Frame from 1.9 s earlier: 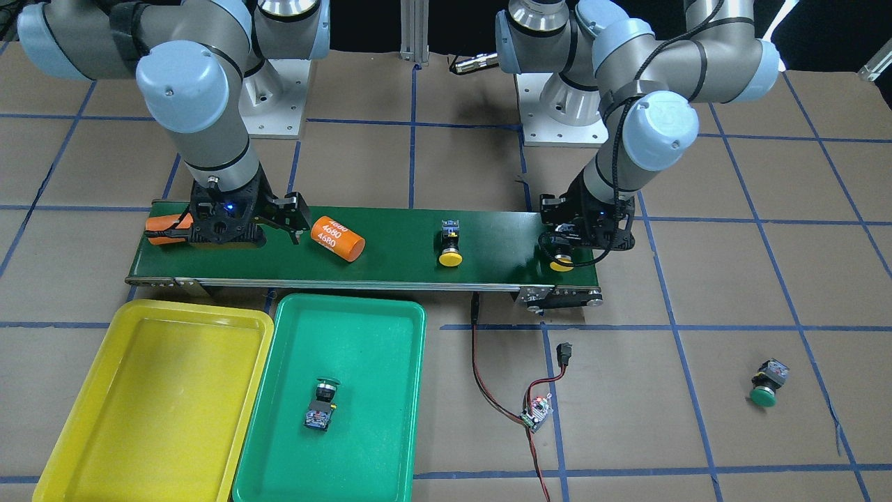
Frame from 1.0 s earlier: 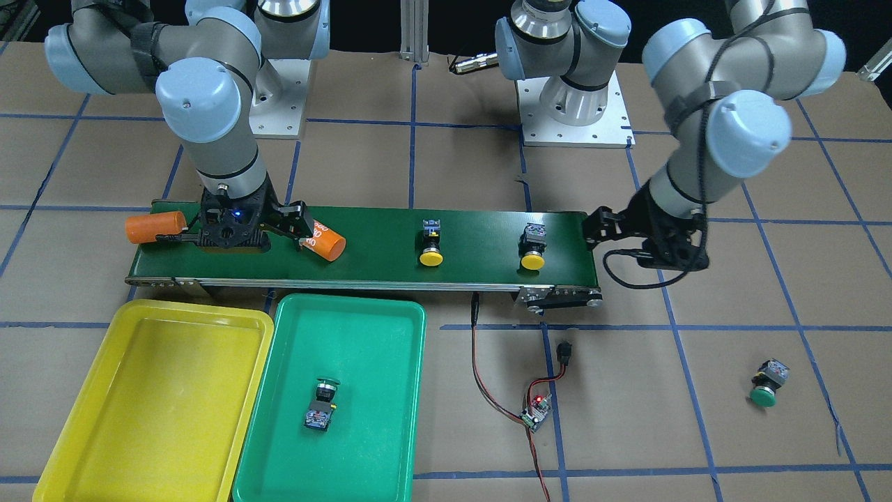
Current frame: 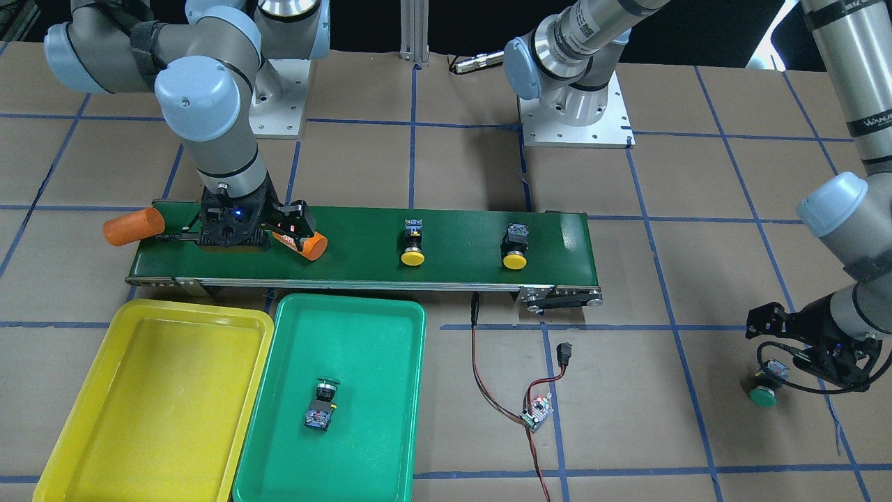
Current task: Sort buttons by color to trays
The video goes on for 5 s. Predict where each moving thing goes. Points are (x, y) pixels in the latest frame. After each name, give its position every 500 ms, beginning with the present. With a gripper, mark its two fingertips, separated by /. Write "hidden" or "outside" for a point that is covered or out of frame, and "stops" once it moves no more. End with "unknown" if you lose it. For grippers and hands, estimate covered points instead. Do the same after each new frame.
plain orange cylinder: (134, 226) (95, 254) (81, 265) stops
orange cylinder with white print: (300, 238) (291, 238) (281, 238) (272, 238) (262, 238) (253, 237) (243, 236) (236, 233) (228, 230) (220, 228) (211, 228)
yellow push button: (413, 243) (402, 243) (393, 242) (384, 242) (375, 241) (366, 241) (357, 241) (348, 241) (338, 241) (330, 241) (324, 241)
yellow push button: (514, 247) (505, 247) (496, 246) (487, 246) (478, 245) (469, 245) (460, 245) (451, 245) (442, 245) (434, 245) (425, 245)
green push button: (768, 383) (768, 383) (765, 382) (761, 379) (745, 368) (664, 307) (583, 247) (565, 247) (551, 251) (539, 252) (530, 252)
robot's left gripper: (797, 356)/(747, 334) (785, 369)/(741, 338) (794, 380)/(749, 346) (791, 393)/(746, 360) (757, 367)/(736, 355) (679, 296)/(656, 290) (584, 236)/(563, 235) (558, 226)/(538, 227) (568, 240)/(532, 241) (594, 240)/(541, 238) (645, 196)/(579, 192)
robot's right gripper: (302, 248)/(247, 248) (302, 248)/(248, 248) (303, 248)/(248, 248) (303, 248)/(249, 247) (303, 248)/(249, 247) (303, 247)/(249, 247) (310, 244)/(255, 244) (331, 239)/(278, 237) (339, 238)/(287, 236) (341, 240)/(289, 239) (342, 245)/(291, 243)

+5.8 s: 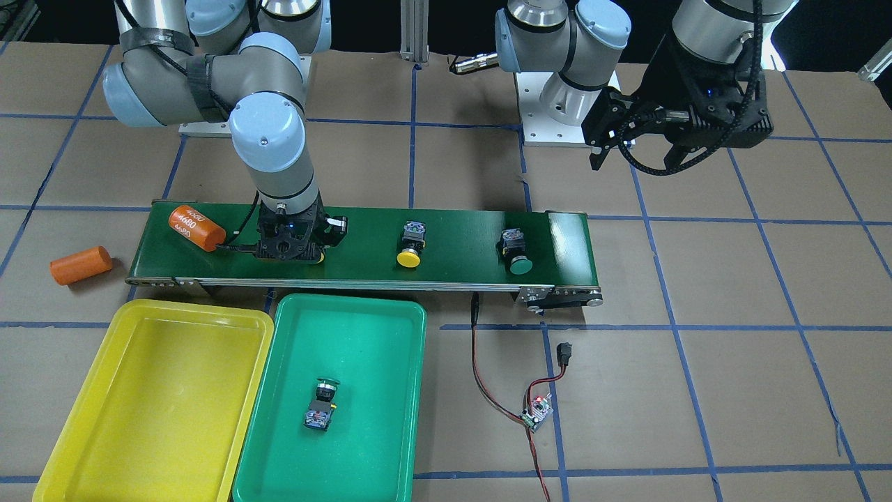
orange cylinder with white print: (197, 227) hidden hidden hidden (159, 227) (149, 226) (144, 226) hidden (93, 208) stops
yellow push button: (314, 241) (281, 296) (248, 348) (205, 375) (162, 402) (162, 412) stops
yellow push button: (411, 244) (402, 244) (392, 244) (384, 243) (376, 243) (367, 243) (357, 243) (348, 243) (339, 243) (330, 242) (321, 241)
green push button: (516, 251) (506, 251) (497, 251) (489, 251) (480, 251) (471, 251) (462, 251) (454, 251) (444, 250) (436, 250) (427, 250)
robot's left gripper: (663, 169)/(595, 166) (655, 159)/(588, 153) (658, 179)/(590, 172) (655, 182)/(589, 178) (653, 188)/(588, 185) stops
robot's right gripper: (326, 251)/(305, 250) (319, 264)/(301, 263) (257, 362)/(236, 359) (184, 421)/(163, 418) (170, 421)/(149, 420) (180, 408)/(133, 407) (187, 317)/(122, 316) (224, 240)/(166, 239) (238, 237)/(181, 236) (303, 225)/(248, 224) (316, 226)/(261, 225)

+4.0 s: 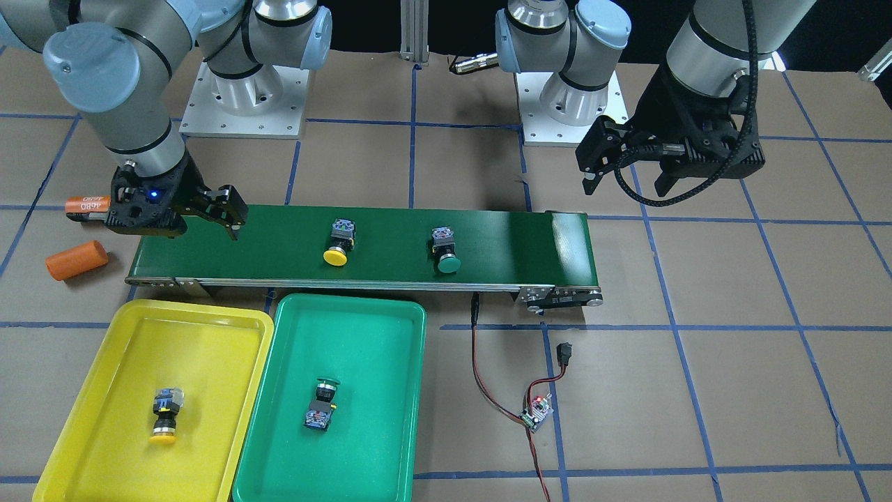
yellow push button: (339, 243) (330, 242) (321, 241) (311, 242) (302, 243) (296, 245) (257, 285) (227, 327) (214, 369) (206, 392) (206, 392)
green push button: (445, 250) (436, 250) (427, 250) (417, 250) (407, 249) (398, 248) (388, 248) (378, 248) (370, 248) (361, 248) (352, 248)
robot's right gripper: (237, 237)/(180, 236) (302, 225)/(247, 224) (315, 226)/(261, 225) (323, 246)/(271, 244) (321, 249)/(275, 248) (308, 252)/(288, 251) (294, 265)/(275, 264) (218, 359)/(197, 357) (203, 381)/(182, 380) (212, 336)/(150, 334) (232, 242)/(175, 242)

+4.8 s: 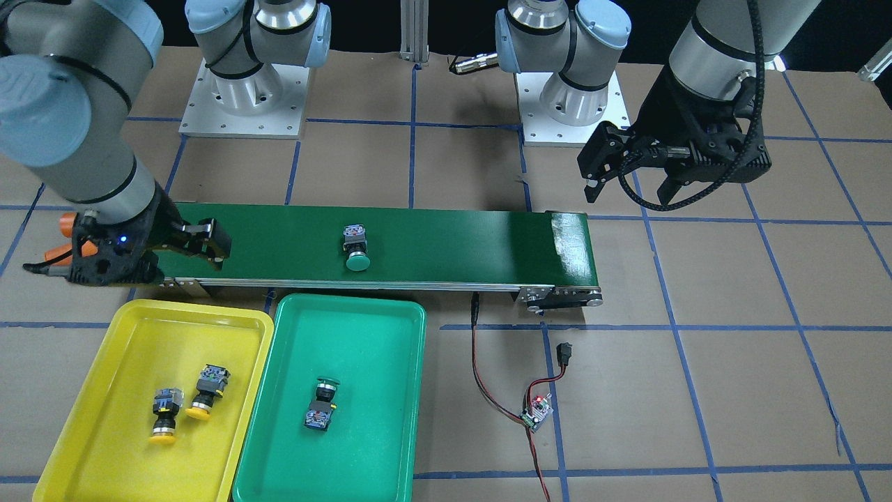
green push button: (355, 248) (346, 248) (336, 247) (327, 247) (317, 247) (308, 246) (297, 245) (288, 245) (278, 245) (272, 254) (282, 297)
robot's right gripper: (221, 270)/(158, 270) (248, 234)/(194, 235) (253, 237)/(198, 238) (253, 237)/(198, 238) (253, 237)/(198, 238) (257, 234)/(203, 235) (282, 228)/(231, 230) (293, 226)/(243, 228) (297, 231)/(249, 233) (291, 237)/(259, 239) (281, 250)/(258, 251)

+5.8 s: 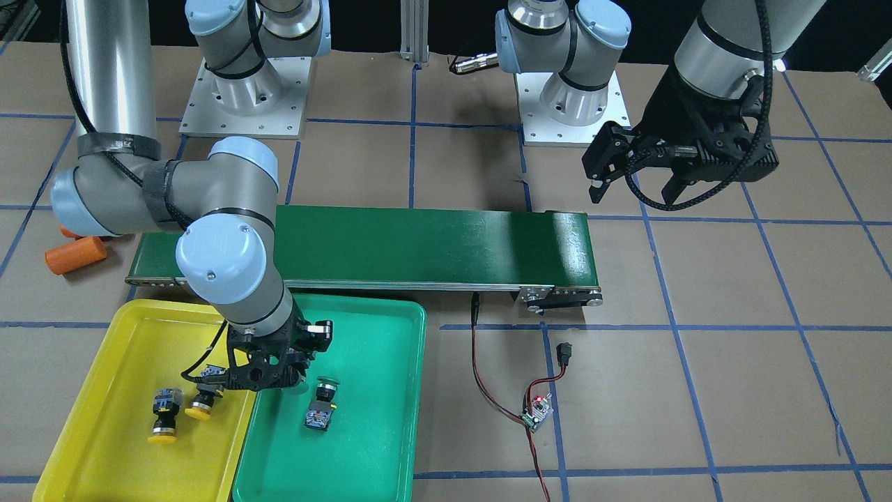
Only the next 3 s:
robot's right gripper: (313, 352)/(288, 353) (322, 342)/(263, 346) (285, 244)/(215, 246) (265, 195)/(191, 199) (259, 206)/(182, 213) stops

